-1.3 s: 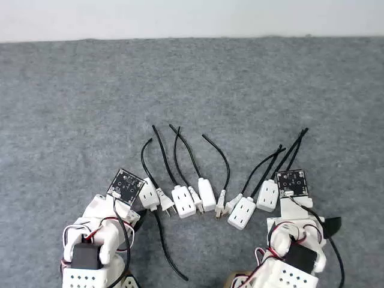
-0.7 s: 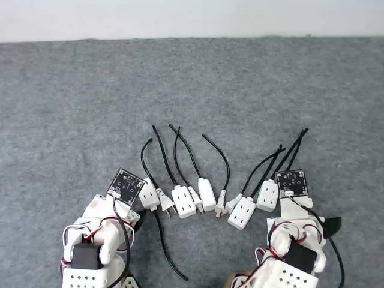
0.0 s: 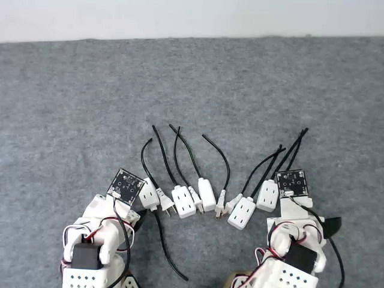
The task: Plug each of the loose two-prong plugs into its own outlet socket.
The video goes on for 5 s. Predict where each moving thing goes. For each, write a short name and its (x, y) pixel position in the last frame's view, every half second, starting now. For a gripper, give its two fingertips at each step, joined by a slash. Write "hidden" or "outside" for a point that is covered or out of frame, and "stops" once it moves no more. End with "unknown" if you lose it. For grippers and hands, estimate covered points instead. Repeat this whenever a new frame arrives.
white outlet socket: (147, 194) (147, 194) (147, 194) (147, 194) (147, 194) (147, 194) (148, 193) (149, 193) (146, 194) (137, 199) (132, 200)
white outlet socket: (184, 202) (184, 202) (184, 202) (184, 202) (184, 202) (184, 202) (184, 202) (184, 202) (180, 192) (177, 186) (174, 185)
left gripper: (125, 200)/(147, 209) (119, 197)/(143, 205) (114, 193)/(139, 201) (108, 189)/(134, 196) (111, 188)/(145, 196) (115, 186)/(156, 197) (133, 186)/(171, 200) (154, 190)/(186, 207) (160, 191)/(191, 206) (153, 195)/(183, 210) (144, 191)/(176, 203)

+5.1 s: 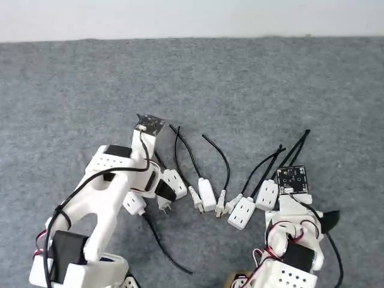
white two-prong plug: (161, 200) (155, 199) (149, 199) hidden hidden hidden hidden hidden (102, 144) hidden hidden
white outlet socket: (131, 200) (130, 202) (129, 203) (126, 203) (120, 201) (117, 200) (117, 200) (117, 200) (117, 200) hidden hidden
left gripper: (142, 189)/(175, 201) (142, 195)/(168, 205) (143, 201)/(161, 209) (140, 199)/(155, 206) (136, 193)/(148, 199) (128, 181)/(139, 186) (114, 160)/(126, 164) (100, 139)/(113, 142) (102, 132)/(113, 134) (133, 161)/(141, 164) (142, 171)/(151, 175)
right gripper: (287, 202)/(340, 211) (287, 202)/(340, 211) (287, 202)/(340, 211) (287, 202)/(340, 211) (287, 202)/(340, 211) (285, 196)/(340, 204) (281, 182)/(341, 187) (276, 168)/(341, 169) (266, 164)/(333, 160) (253, 175)/(316, 166) (247, 191)/(302, 183)

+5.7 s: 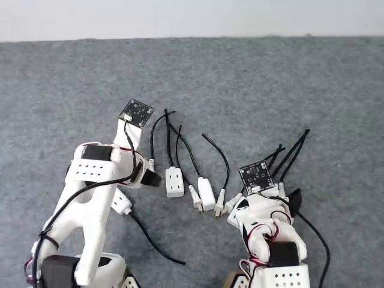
white two-prong plug: (149, 172) (149, 172) (149, 172) hidden hidden hidden hidden (143, 176) hidden hidden hidden
white outlet socket: (175, 182) (175, 182) (175, 182) hidden hidden hidden hidden hidden hidden hidden (150, 201)
left gripper: (136, 179)/(160, 184) (104, 171)/(148, 175) (47, 175)/(94, 160) (33, 177)/(77, 154) (27, 177)/(70, 152) (22, 176)/(64, 151) stops
right gripper: (247, 194)/(299, 188) (244, 187)/(298, 177) (235, 173)/(278, 160) (185, 179)/(212, 164) (156, 184)/(176, 171) (149, 183)/(172, 173) (155, 181)/(178, 176) (152, 184)/(174, 180) (138, 192)/(161, 185) (132, 196)/(153, 187) (132, 194)/(150, 186)

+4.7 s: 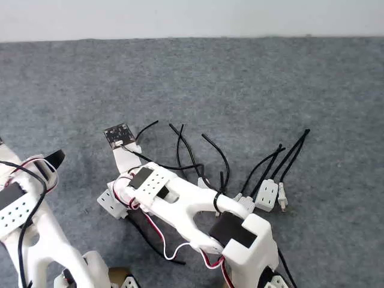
white outlet socket: hidden (150, 201) (151, 200) (152, 199) (152, 199) (152, 199) (153, 199) (159, 201) (163, 202) stops
left gripper: (22, 177)/(64, 152) (22, 177)/(64, 152) (23, 175)/(66, 151) (25, 174)/(67, 150) (25, 174)/(67, 150) (25, 174)/(68, 151) (25, 174)/(68, 151) (33, 170)/(78, 151) (52, 158)/(100, 153) (74, 143)/(126, 156) (97, 128)/(153, 159)
right gripper: (132, 195)/(151, 186) (132, 194)/(150, 185) (132, 189)/(150, 183) (132, 184)/(150, 179) (130, 180)/(147, 174) (130, 181)/(145, 177) (133, 181)/(144, 178) (142, 168)/(150, 165) (141, 147)/(150, 142) (133, 126)/(142, 119) (124, 104)/(135, 96)

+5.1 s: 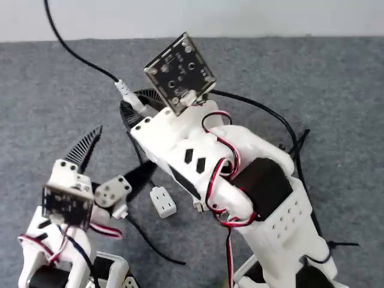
white two-prong plug: (132, 99) (138, 115) (143, 131) (149, 148) (159, 156) (169, 164) (178, 172) (170, 167) (168, 167) (177, 176) (184, 184)
left gripper: (102, 125)/(158, 160) (104, 132)/(160, 168) (106, 138)/(163, 177) (108, 144)/(166, 186) (102, 143)/(161, 183) (105, 144)/(163, 181) (110, 145)/(167, 179) (112, 153)/(170, 192) (118, 155)/(174, 200) (118, 154)/(175, 194) (117, 152)/(174, 188)
right gripper: (122, 100)/(133, 92) (128, 117)/(138, 108) (133, 134)/(143, 124) (138, 151)/(148, 140) (148, 159)/(159, 149) (156, 164)/(168, 154) (163, 169)/(178, 157) (154, 164)/(168, 153) (151, 165)/(165, 153) (162, 173)/(175, 162) (171, 180)/(184, 169)

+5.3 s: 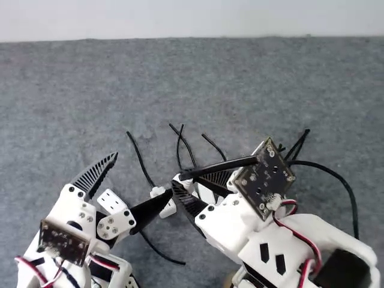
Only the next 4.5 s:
white two-prong plug: (185, 185) (178, 181) (171, 178) (172, 185) (174, 187) (174, 190) (162, 175) (157, 176) hidden hidden
left gripper: (118, 152)/(175, 188) (123, 155)/(176, 196) (127, 158)/(177, 204) (128, 159)/(177, 207) (127, 156)/(176, 203) (129, 149)/(170, 191) (108, 148)/(150, 174) (59, 164)/(103, 165) (47, 170)/(91, 164) (46, 172)/(89, 164)
right gripper: (172, 180)/(186, 170) (165, 178)/(178, 168) (158, 176)/(170, 165) (159, 182)/(170, 172) (163, 187)/(173, 176) (165, 193)/(175, 180) (154, 178)/(164, 168) (151, 180)/(159, 171) (148, 192)/(154, 182) (145, 204)/(148, 194)

